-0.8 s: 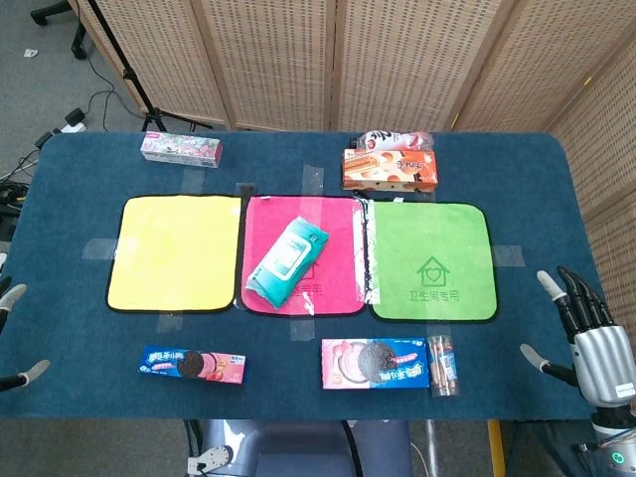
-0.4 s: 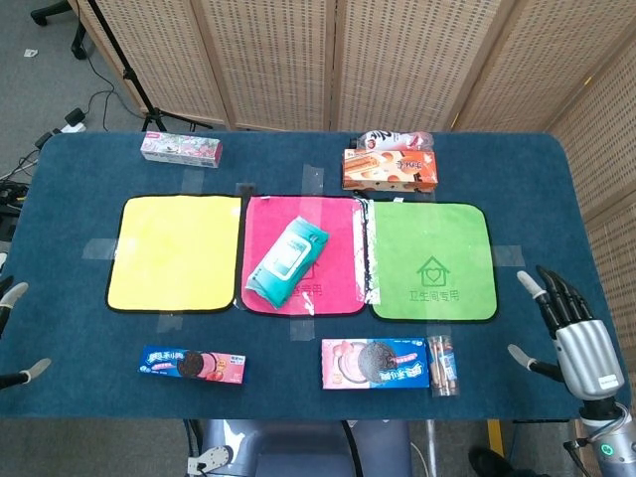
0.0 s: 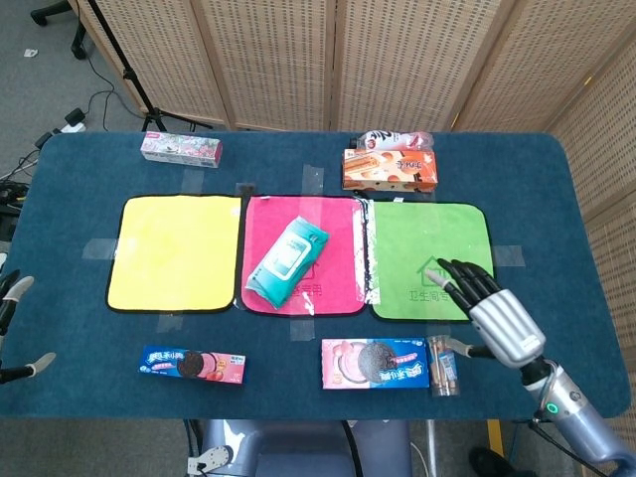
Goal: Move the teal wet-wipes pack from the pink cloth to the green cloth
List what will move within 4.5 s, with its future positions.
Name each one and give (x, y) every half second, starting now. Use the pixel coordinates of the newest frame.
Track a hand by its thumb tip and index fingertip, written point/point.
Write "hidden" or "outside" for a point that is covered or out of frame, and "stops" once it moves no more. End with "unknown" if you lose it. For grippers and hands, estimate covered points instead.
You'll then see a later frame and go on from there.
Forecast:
teal wet-wipes pack: (287, 262) (287, 262) (287, 262) (287, 262) (312, 261) (366, 259) (409, 260) (422, 262) stops
left robot hand: (54, 355)/(33, 278) (55, 347)/(33, 272) (55, 340)/(33, 266) (55, 337)/(33, 264) (59, 338)/(38, 265) (65, 341)/(46, 268) (72, 343)/(56, 270) (74, 345)/(58, 272) (70, 350)/(55, 275) (68, 353)/(54, 277)
right robot hand: (443, 340)/(426, 271) (353, 307)/(332, 260) (278, 284)/(253, 255) (269, 294)/(238, 271) (294, 289)/(267, 269) (347, 283)/(324, 261) (392, 282)/(369, 261) (401, 282)/(372, 253) (450, 288)/(438, 230) (488, 293)/(490, 215)

